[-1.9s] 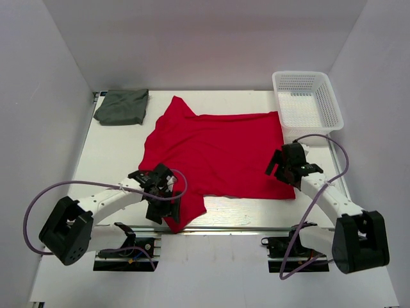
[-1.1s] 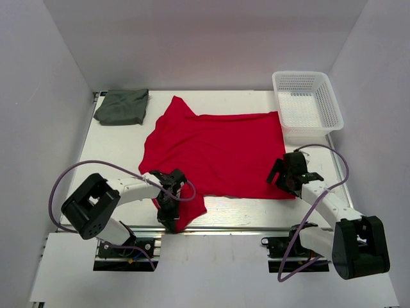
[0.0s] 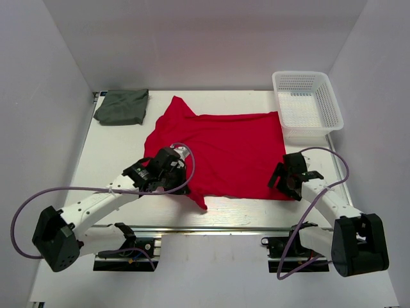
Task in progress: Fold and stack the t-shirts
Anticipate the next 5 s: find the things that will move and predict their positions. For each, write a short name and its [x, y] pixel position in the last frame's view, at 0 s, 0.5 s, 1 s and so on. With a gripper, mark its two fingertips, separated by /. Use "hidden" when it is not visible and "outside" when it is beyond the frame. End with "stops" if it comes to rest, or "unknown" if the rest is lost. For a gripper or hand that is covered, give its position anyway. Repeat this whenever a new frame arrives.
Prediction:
red t-shirt: [216, 155] [216, 154] [215, 151] [215, 146] [214, 140] [213, 139] stops
robot's left gripper: [189, 192]/[189, 192] [185, 181]/[185, 181] [182, 161]/[182, 161] [173, 145]/[173, 145] [167, 132]/[167, 132] [164, 122]/[168, 122] [161, 109]/[180, 111] [179, 143]/[195, 144] [177, 156]/[192, 156] [175, 156]/[191, 156] [171, 156]/[188, 155]
robot's right gripper: [272, 187]/[289, 195] [276, 187]/[283, 191] [275, 181]/[275, 181] [275, 159]/[275, 159] [280, 145]/[280, 145] [277, 136]/[279, 136] [262, 129]/[274, 131] [260, 145]/[273, 148] [266, 143]/[270, 145] [271, 127]/[271, 127] [256, 131]/[268, 134]

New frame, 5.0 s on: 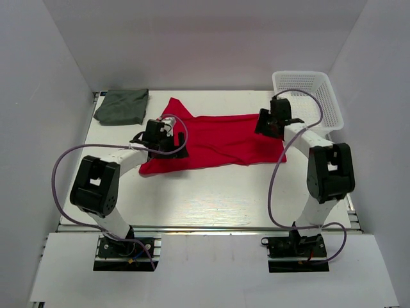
red t-shirt: [211, 140] [211, 140] [213, 143] [211, 144] [211, 146] [207, 159] [204, 165] stops
robot's left gripper: [171, 155]/[188, 155] [153, 167]/[171, 164] [147, 166]/[163, 162] [144, 165]/[162, 158] [155, 162]/[171, 156] [148, 186]/[164, 177] [144, 161]/[160, 152] [152, 120]/[167, 114] [161, 120]/[168, 118] [167, 121]/[167, 121] [169, 123]/[169, 123]
robot's right gripper: [256, 131]/[268, 134] [263, 152]/[276, 158] [282, 156]/[294, 164] [281, 156]/[295, 165] [266, 157]/[280, 166] [266, 170]/[281, 180] [263, 153]/[280, 158] [264, 125]/[281, 130] [262, 121]/[279, 126] [253, 124]/[270, 127] [255, 130]/[272, 134]

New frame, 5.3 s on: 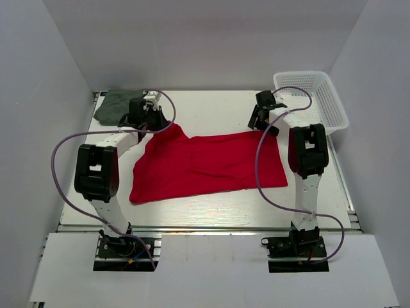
red t-shirt: [204, 165] [207, 166] [209, 167] [209, 170] [208, 173] [207, 174] [207, 175] [207, 174] [207, 164] [209, 150] [201, 155]
robot's left gripper: [170, 125]/[170, 125] [168, 140]/[168, 140] [164, 147]/[164, 147] [161, 168]/[161, 168] [158, 186]/[158, 186] [152, 194]/[165, 191] [150, 182]/[166, 177] [158, 167]/[173, 161] [161, 154]/[175, 147] [183, 108]/[195, 104] [211, 105]/[222, 102]
robot's right gripper: [255, 129]/[271, 135] [258, 130]/[267, 133] [265, 134]/[265, 134] [271, 133]/[271, 133] [271, 143]/[271, 143] [271, 151]/[278, 154] [272, 150]/[290, 159] [245, 148]/[262, 153] [262, 152]/[277, 160] [235, 177]/[250, 179] [197, 221]/[203, 211]

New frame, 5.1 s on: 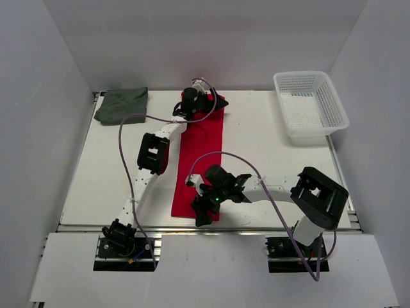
red t-shirt: [199, 157] [200, 156] [200, 156] [200, 156] [200, 156] [200, 156] [200, 156] [200, 156] [200, 156] [201, 156] [202, 144]
robot's left gripper: [215, 106]/[226, 103] [212, 89]/[225, 88] [168, 121]/[187, 120] [161, 202]/[179, 198] [160, 210]/[177, 205] [168, 215]/[182, 213] [176, 217]/[180, 217] [173, 215]/[182, 214] [167, 212]/[179, 211] [180, 210]/[180, 210] [194, 179]/[194, 179]
robot's right gripper: [196, 225]/[201, 212] [197, 217]/[204, 201] [203, 216]/[212, 199] [210, 224]/[221, 209] [203, 222]/[211, 203] [213, 223]/[223, 210] [213, 218]/[218, 212] [213, 218]/[217, 214] [213, 218]/[217, 214] [215, 215]/[215, 215] [217, 188]/[217, 188]

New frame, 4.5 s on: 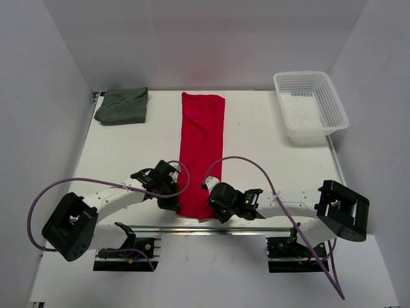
red t-shirt: [201, 156] [202, 145] [202, 135] [202, 132] [202, 130] [202, 129] [202, 129] [202, 129] [202, 132] [202, 139] [205, 157]
robot's left gripper: [180, 210]/[180, 210] [194, 179]/[194, 179] [189, 145]/[189, 145] [188, 133]/[188, 133] [186, 128]/[186, 128] [175, 119]/[192, 114] [172, 152]/[189, 149] [176, 160]/[192, 158] [183, 162]/[187, 162] [186, 172]/[186, 172] [189, 181]/[189, 181]
robot's right gripper: [215, 215]/[215, 215] [217, 188]/[217, 188] [218, 151]/[218, 151] [217, 137]/[217, 137] [217, 131]/[217, 131] [211, 124]/[228, 120] [216, 149]/[231, 147] [212, 155]/[227, 154] [218, 161]/[221, 161] [223, 171]/[223, 171] [231, 183]/[231, 183]

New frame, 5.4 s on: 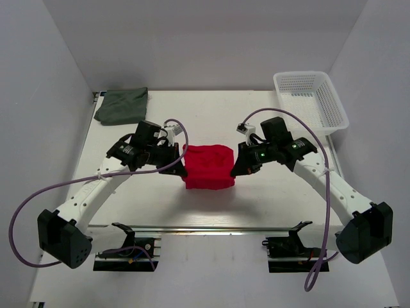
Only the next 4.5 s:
red t-shirt: [208, 167] [208, 167] [211, 165] [214, 168] [214, 167] [211, 161] [208, 156] stops
robot's left gripper: [187, 174]/[187, 174] [192, 164]/[192, 164] [196, 171]/[196, 171] [199, 172]/[199, 172] [197, 160]/[197, 160] [193, 148]/[193, 148] [179, 140]/[192, 135] [180, 135]/[194, 133] [182, 136]/[192, 136] [192, 136]/[192, 136]
robot's right gripper: [230, 174]/[230, 174] [232, 168]/[232, 168] [238, 176]/[238, 176] [239, 173]/[239, 173] [238, 158]/[238, 158] [234, 143]/[234, 143] [217, 125]/[231, 124] [220, 134]/[234, 133] [218, 129]/[231, 127] [220, 130]/[222, 129]

